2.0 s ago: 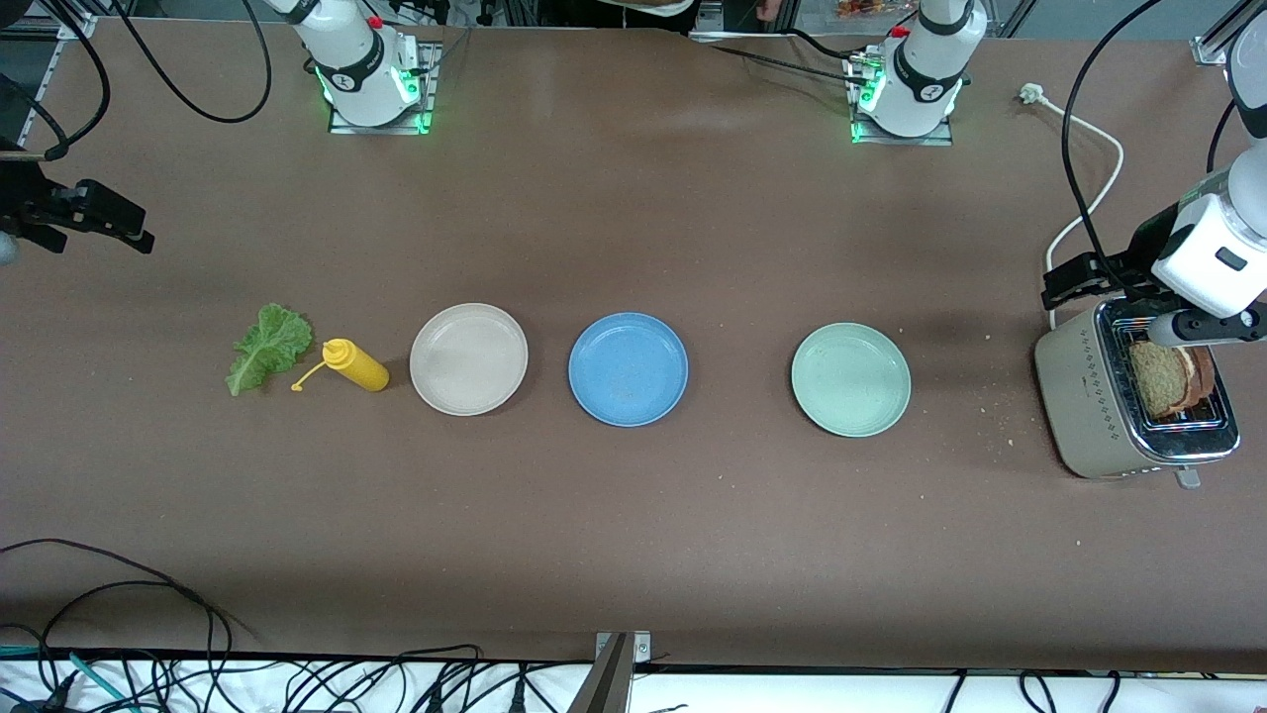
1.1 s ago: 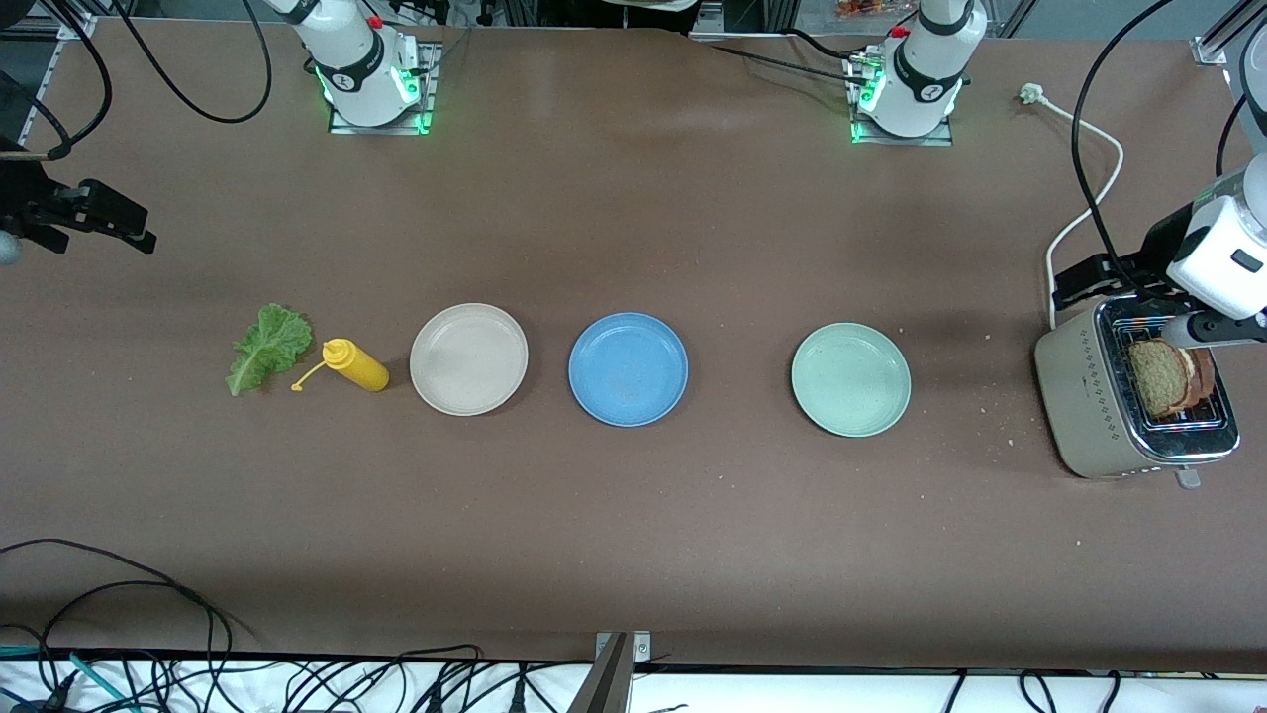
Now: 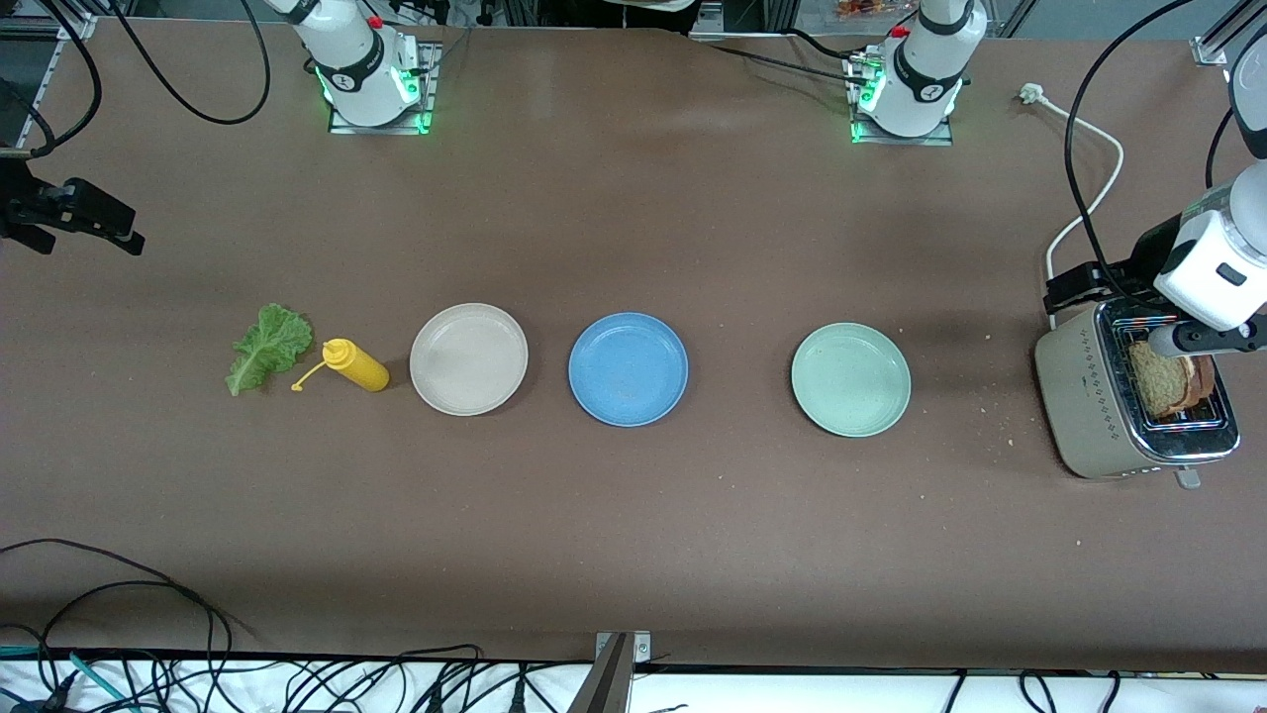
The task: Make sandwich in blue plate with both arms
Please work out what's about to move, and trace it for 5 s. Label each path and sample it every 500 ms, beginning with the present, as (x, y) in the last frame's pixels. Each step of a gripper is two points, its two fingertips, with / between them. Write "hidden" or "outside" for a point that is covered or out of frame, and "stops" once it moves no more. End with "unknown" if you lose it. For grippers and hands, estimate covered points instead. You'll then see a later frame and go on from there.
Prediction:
robot's left gripper: (1048, 305)/(1122, 299) (1042, 306)/(1116, 301) (1042, 307)/(1116, 301) (1043, 307)/(1117, 301) (1047, 307)/(1122, 302) (1057, 308)/(1131, 302) (1109, 310)/(1183, 306) (1129, 339)/(1201, 337) (1136, 357)/(1204, 354) (1141, 364)/(1196, 362) (1147, 363)/(1204, 361)

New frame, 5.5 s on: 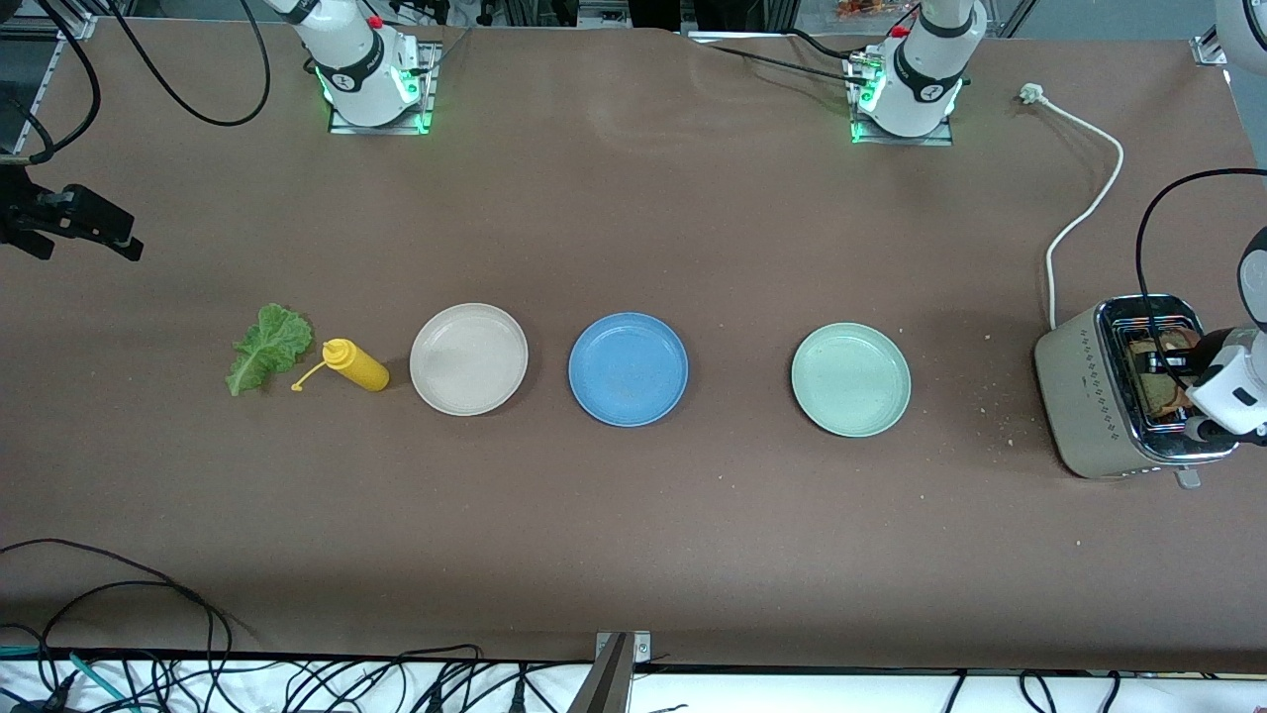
brown bread slice: (1160, 378) (1159, 377) (1151, 368) (1099, 342) (931, 338) (804, 359) (677, 380) (617, 378) (609, 368) stops
robot's left gripper: (1143, 365)/(1187, 364) (1162, 365)/(1170, 365) (1188, 351)/(1196, 351) (1151, 315)/(1157, 315) (930, 310)/(936, 309) (724, 332)/(729, 330) (644, 367)/(648, 365) (622, 350)/(626, 348) stops

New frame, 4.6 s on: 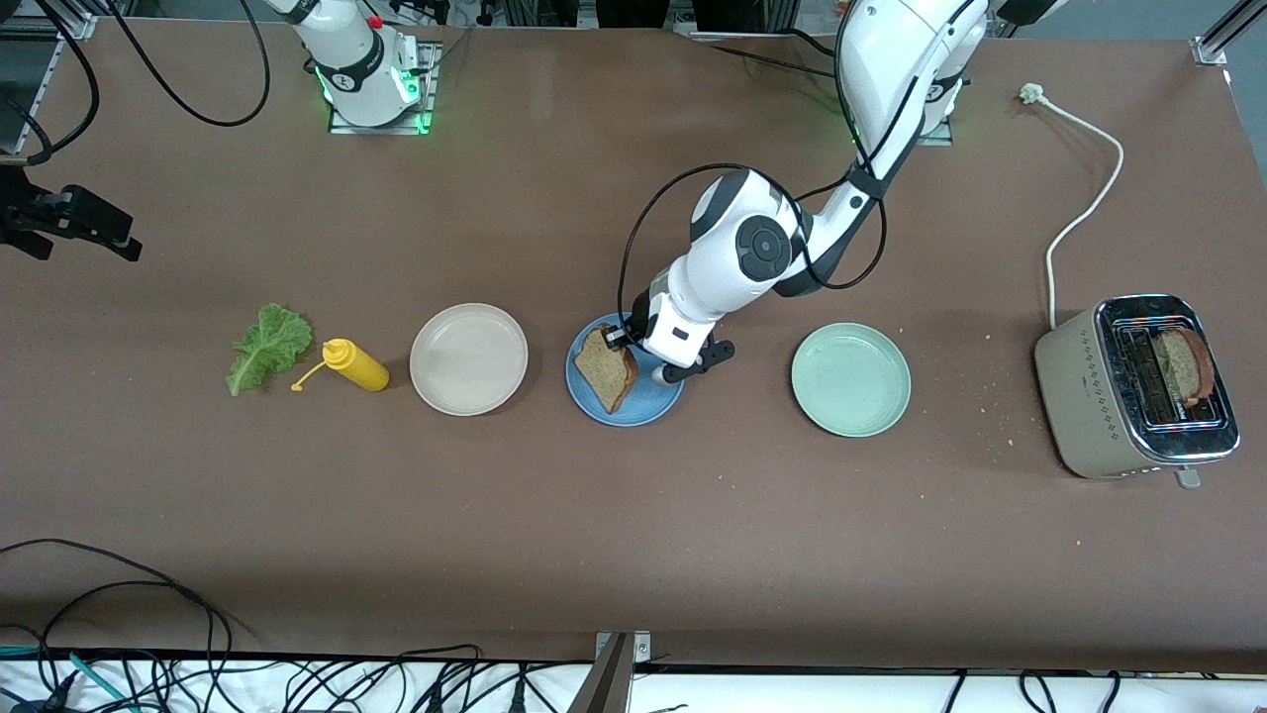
robot's left gripper: (610, 343)/(614, 341) (613, 345)/(617, 343) (620, 344)/(630, 339) (619, 348)/(654, 332) (670, 373)/(717, 351) (795, 380)/(851, 357) (946, 361)/(1017, 349) (1008, 348)/(1081, 343) (1032, 346)/(1104, 338) stops
robot's right gripper: (51, 252)/(134, 254) (51, 252)/(134, 254) (54, 252)/(137, 253) (54, 252)/(136, 253) (53, 252)/(136, 253) (53, 252)/(136, 253) (87, 263)/(163, 265) (127, 316)/(191, 327) (184, 337)/(234, 356) (224, 351)/(266, 368) (242, 366)/(259, 372)

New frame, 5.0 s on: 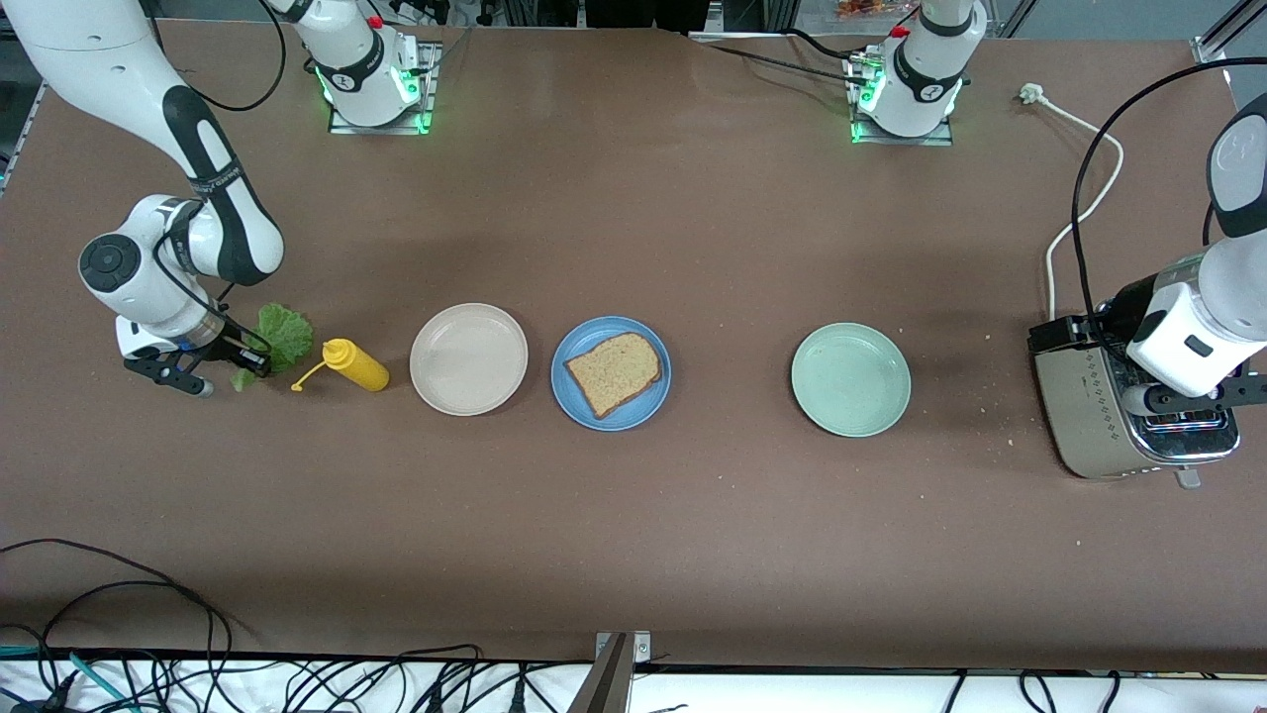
green lettuce leaf: (273, 345) (249, 322) (224, 300) (221, 278) (332, 277) (492, 327) (594, 359) stops
robot's left gripper: (1032, 346)/(1105, 338) (1029, 344)/(1102, 340) (1030, 344)/(1103, 340) (1031, 344)/(1104, 340) (1031, 344)/(1104, 340) (1032, 344)/(1105, 340) (1034, 344)/(1107, 340) (1034, 344)/(1108, 340) (1055, 347)/(1130, 342) (1139, 346)/(1214, 340) (1201, 349)/outside
robot's right gripper: (242, 365)/(260, 373) (240, 363)/(243, 364) (206, 351)/(209, 352) (193, 305)/(196, 306) (317, 301)/(320, 302) (478, 348)/(480, 350) (584, 376)/(586, 378) (563, 373)/(587, 390) (550, 377)/(594, 405) (438, 372)/(495, 392) (309, 316)/(382, 323)

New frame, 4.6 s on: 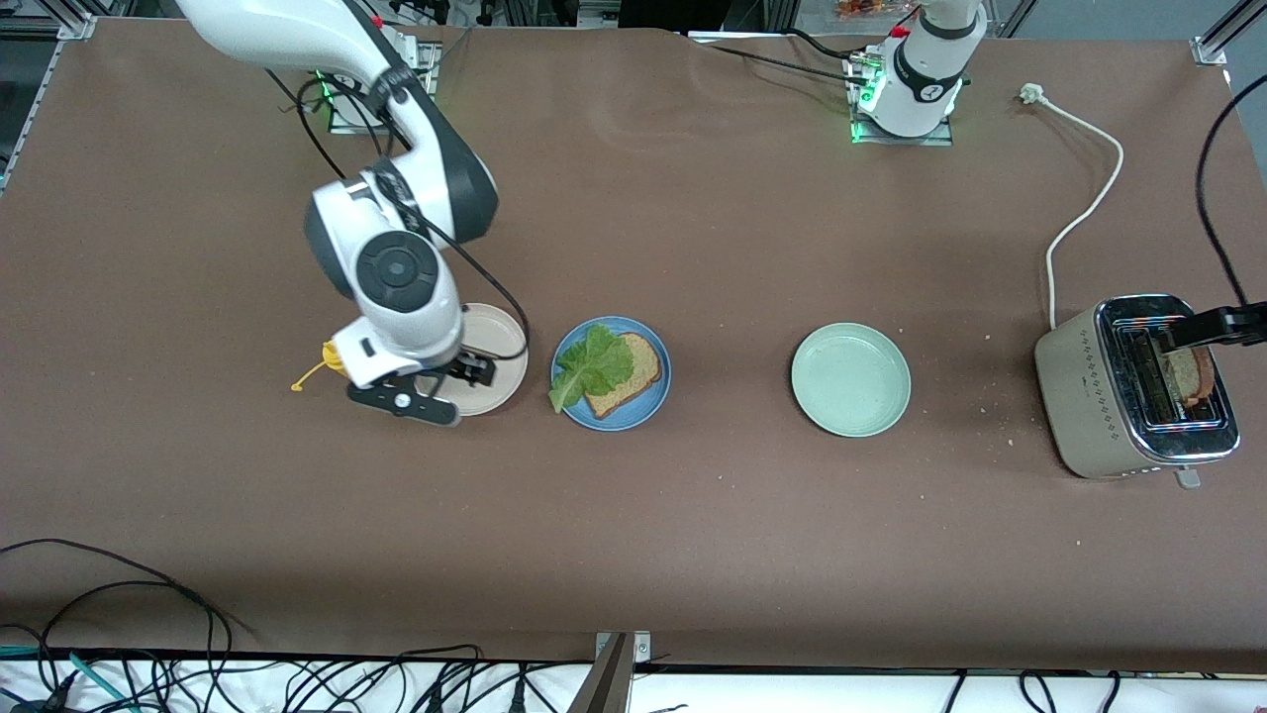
brown bread slice: (1184, 368) (1184, 368) (1184, 368) (1185, 367) (1186, 367) (1197, 360) (1215, 339) (1203, 324) (1172, 316) (1154, 321) (1152, 322)
yellow mustard bottle: (354, 364) (354, 364) (354, 364) (354, 364) (354, 364) (354, 364) (354, 364) (351, 372) (347, 385) (360, 392) (402, 366)
robot's left gripper: (1161, 344)/(1237, 337) (1199, 354)/outside (1181, 362)/(1248, 355) (1169, 361)/(1220, 355) (1188, 358)/(1197, 356) (1212, 350)/(1218, 349) (1253, 315)/(1260, 315) (1248, 290)/(1255, 290) (1205, 285)/(1211, 285) (1184, 293)/(1190, 293) (1182, 295)/(1187, 296)
robot's right gripper: (410, 364)/(471, 382) (287, 310)/(362, 313) (206, 312)/(271, 297) (215, 335)/(250, 303) (263, 381)/(279, 333) (293, 402)/(303, 349) (340, 399)/(345, 346) (364, 396)/(367, 349) (363, 385)/(363, 374) (364, 388)/(365, 379) (419, 361)/(421, 353)

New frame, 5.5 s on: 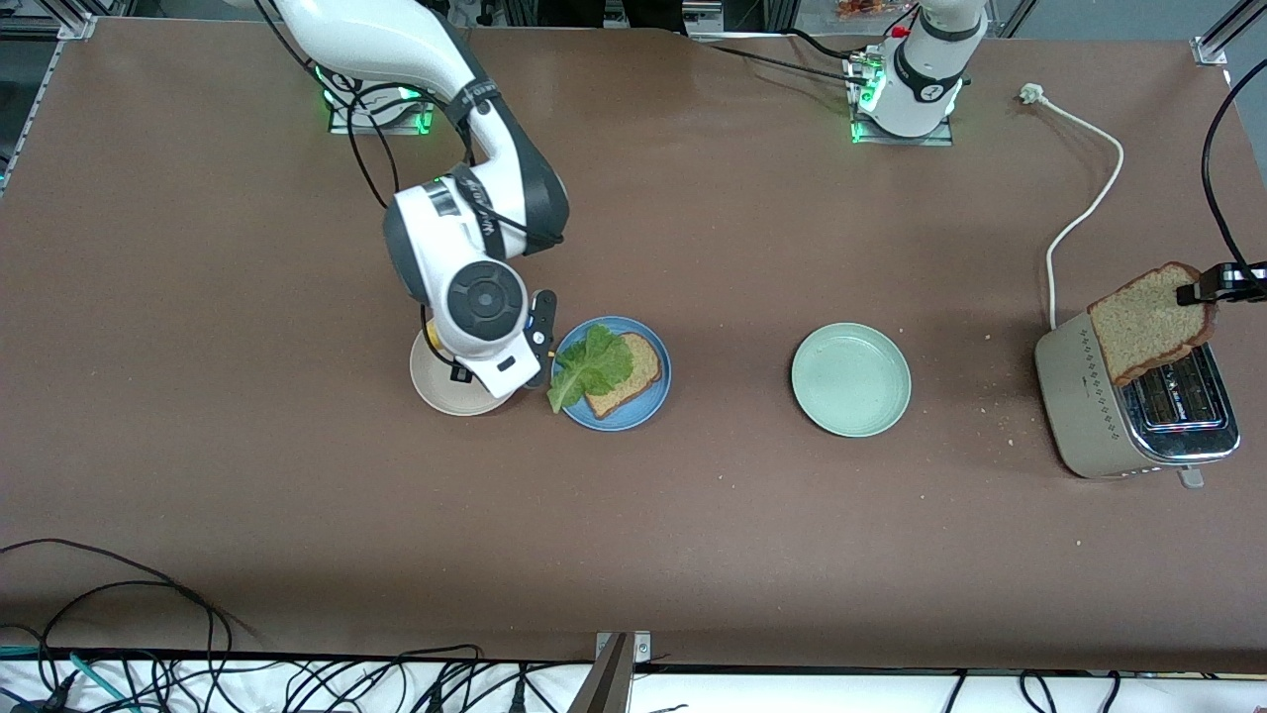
brown bread slice: (1150, 323) (1146, 323) (1143, 323) (1145, 322) (1094, 322) (1010, 325) (799, 361) (667, 381) (602, 385) (589, 380) (588, 378)
yellow mustard bottle: (447, 337) (471, 343) (495, 350) (496, 356) (462, 356) (402, 351) (362, 346) stops
robot's left gripper: (1181, 296)/(1186, 296) (1174, 297)/(1179, 297) (1171, 297)/(1177, 297) (1176, 294)/(1182, 295) (1162, 295)/(1168, 296) (1045, 296)/(1051, 296) (806, 335)/(811, 333) (656, 368)/(660, 366) (595, 353)/(599, 351) (591, 355)/(594, 354) (601, 346)/(605, 344)
robot's right gripper: (462, 343)/(463, 339) (458, 355)/(458, 352) (477, 352)/(477, 349) (464, 354)/(464, 351) (447, 361)/(448, 359) (407, 349)/(406, 347) (371, 345)/(370, 343) (357, 337)/(356, 335) (370, 340)/(369, 338) (372, 349)/(365, 332) (336, 374)/(318, 324)

